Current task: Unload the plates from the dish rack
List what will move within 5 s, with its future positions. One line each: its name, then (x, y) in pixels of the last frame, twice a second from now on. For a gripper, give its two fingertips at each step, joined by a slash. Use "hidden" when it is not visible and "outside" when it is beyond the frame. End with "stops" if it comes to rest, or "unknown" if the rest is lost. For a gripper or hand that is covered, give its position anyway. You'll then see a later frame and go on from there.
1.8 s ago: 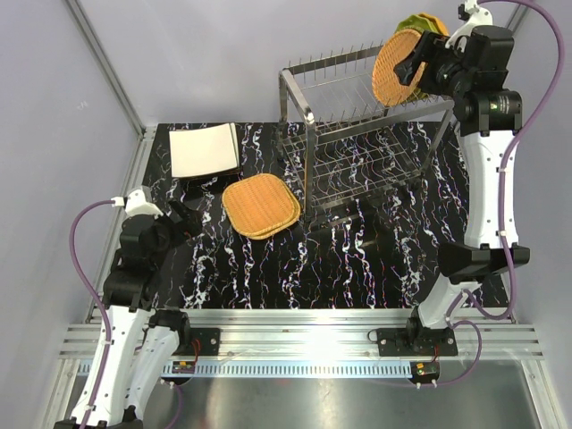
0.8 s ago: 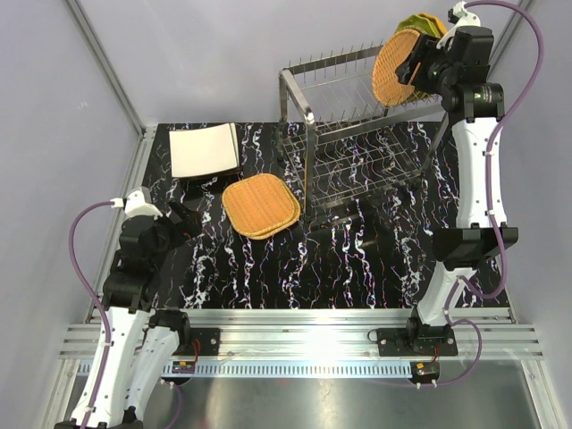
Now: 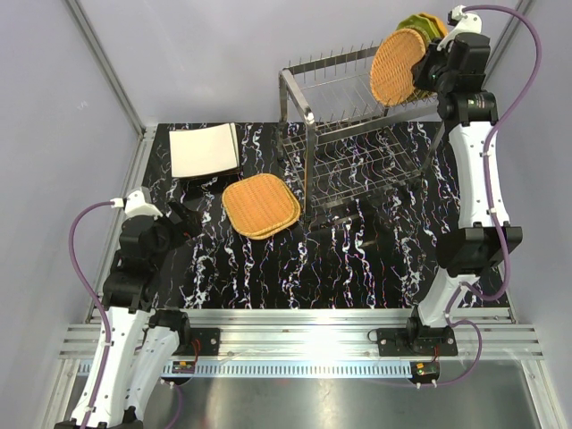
round orange woven plate: (398, 66) (401, 55) (403, 42) (394, 37) (372, 44) (330, 76) (302, 113) (288, 145) (282, 162) (276, 172) (264, 186)
robot's left gripper: (171, 226)/(199, 213) (171, 226)/(199, 213) (174, 224)/(201, 211) (186, 214)/(210, 203) (203, 197)/(222, 190) (221, 188)/(234, 183) (243, 187)/(254, 184) (251, 177)/(259, 176) (256, 177)/(262, 174) (261, 175)/(261, 175) (238, 189)/(239, 189)
robot's right gripper: (414, 69)/(416, 69) (418, 58)/(420, 59) (422, 46)/(424, 46) (418, 36)/(420, 36) (402, 45)/(403, 46) (356, 80)/(357, 80) (330, 108)/(331, 108) (314, 142)/(315, 141) (306, 157)/(307, 157) (304, 160)/(307, 159) (306, 181)/(323, 162)

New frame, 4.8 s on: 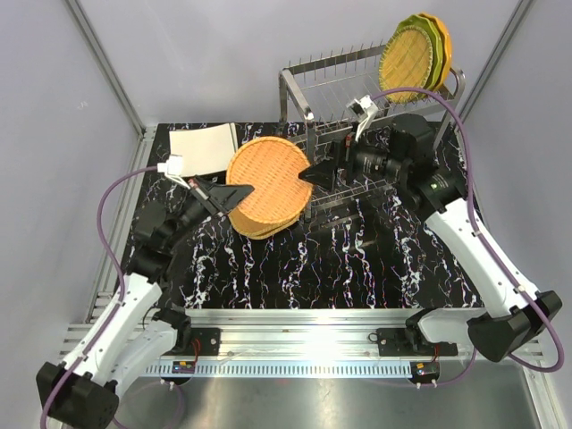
round orange woven plate: (270, 181) (253, 197) (239, 207) (199, 215) (194, 217) stops
robot's left gripper: (250, 185)/(251, 185) (236, 203)/(236, 203) (226, 213)/(226, 212) (186, 227)/(186, 227) (183, 228)/(183, 227) (183, 227)/(183, 219) (171, 239)/(177, 213) (162, 249)/(172, 222) (162, 235)/(177, 212) (169, 226)/(185, 208) (171, 228)/(187, 210)
robot's right gripper: (300, 174)/(317, 160) (318, 179)/(337, 159) (330, 179)/(351, 161) (342, 173)/(365, 156) (348, 167)/(374, 152) (352, 157)/(379, 142) (358, 133)/(388, 116) (370, 105)/(405, 93) (387, 77)/(422, 73) (405, 56)/(440, 57) (411, 61)/(437, 67)

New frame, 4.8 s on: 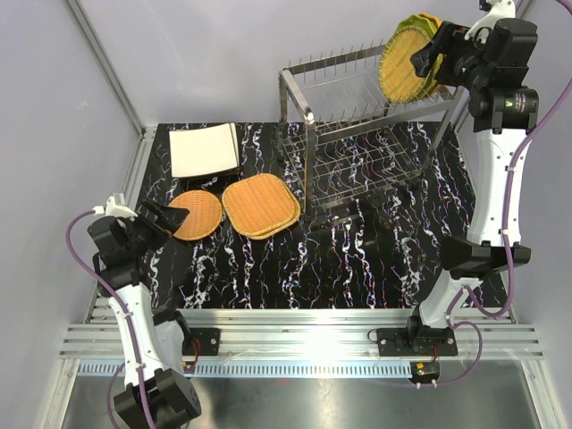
yellow woven plate with green rim: (406, 64) (406, 64) (406, 64) (406, 64) (406, 63) (406, 63) (406, 63) (403, 63) (402, 54) (405, 36) (369, 53)
robot's left gripper: (170, 227)/(186, 210) (171, 228)/(187, 210) (171, 228)/(187, 210) (172, 227)/(187, 210) (171, 227)/(186, 209) (171, 227)/(186, 209) (171, 227)/(186, 209) (169, 223)/(185, 206) (171, 221)/(186, 204) (177, 205)/(191, 190) (206, 186)/(219, 179)
robot's right gripper: (412, 58)/(440, 63) (410, 62)/(434, 69) (406, 68)/(430, 76) (407, 68)/(430, 75) (405, 68)/(431, 75) (404, 69)/(430, 77) (401, 77)/(427, 84) (404, 75)/(420, 79) (411, 76)/(414, 76) (413, 52)/(416, 52) (404, 42)/(406, 42)

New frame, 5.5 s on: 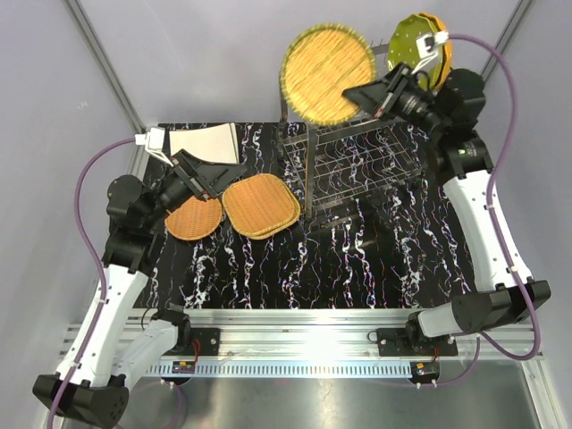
yellow woven plate with green rim: (328, 74) (292, 128) (282, 148) (255, 161) (206, 181) (187, 202) (192, 213) (190, 213) stops
robot's left gripper: (233, 166)/(244, 164) (248, 167)/(260, 165) (259, 165)/(260, 165) (236, 176)/(236, 176) (194, 198)/(194, 198) (178, 218)/(179, 217) (182, 227)/(182, 226) (180, 225)/(180, 224) (168, 229)/(177, 206) (155, 245)/(171, 221) (140, 222)/(162, 202)
robot's right gripper: (344, 92)/(345, 93) (310, 144)/(310, 144) (300, 161)/(301, 161) (297, 172)/(312, 157) (307, 186)/(322, 161) (313, 190)/(329, 163) (317, 187)/(333, 162) (319, 186)/(335, 161) (322, 180)/(340, 153) (336, 135)/(364, 111) (389, 58)/(424, 55)

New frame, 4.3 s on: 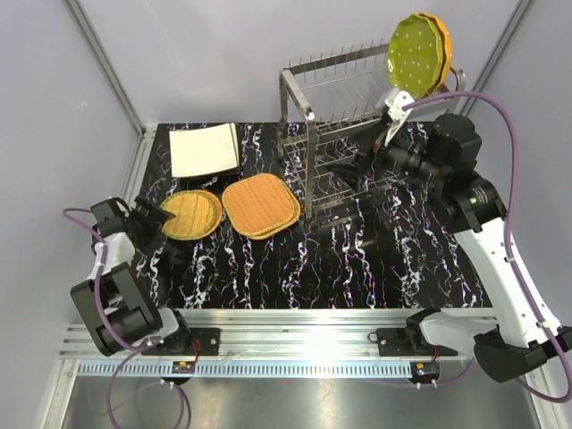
robot's left gripper: (159, 239)/(173, 215) (140, 226)/(162, 206) (145, 219)/(165, 199) stops
robot's right gripper: (328, 164)/(349, 136) (373, 73)/(409, 64) (405, 56)/(438, 58) (412, 59)/(443, 63) (412, 64)/(441, 70) (412, 64)/(442, 70) (416, 61)/(446, 68) (417, 61)/(446, 70) (418, 67)/(445, 78) (421, 63)/(448, 72) (426, 65)/(449, 71)

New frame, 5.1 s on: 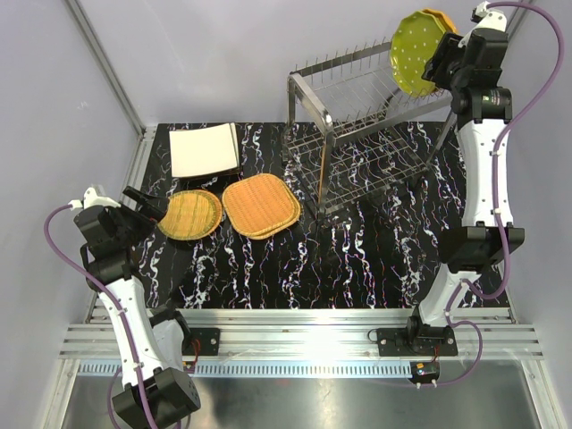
robot's right gripper: (428, 66)/(448, 72) (433, 68)/(446, 72) (437, 72)/(445, 73) (436, 75)/(445, 75) (437, 67)/(451, 69) (433, 74)/(447, 78) (432, 73)/(447, 76) (434, 74)/(445, 74) (434, 72)/(447, 72) (440, 66)/(448, 66) (442, 61)/(450, 61)

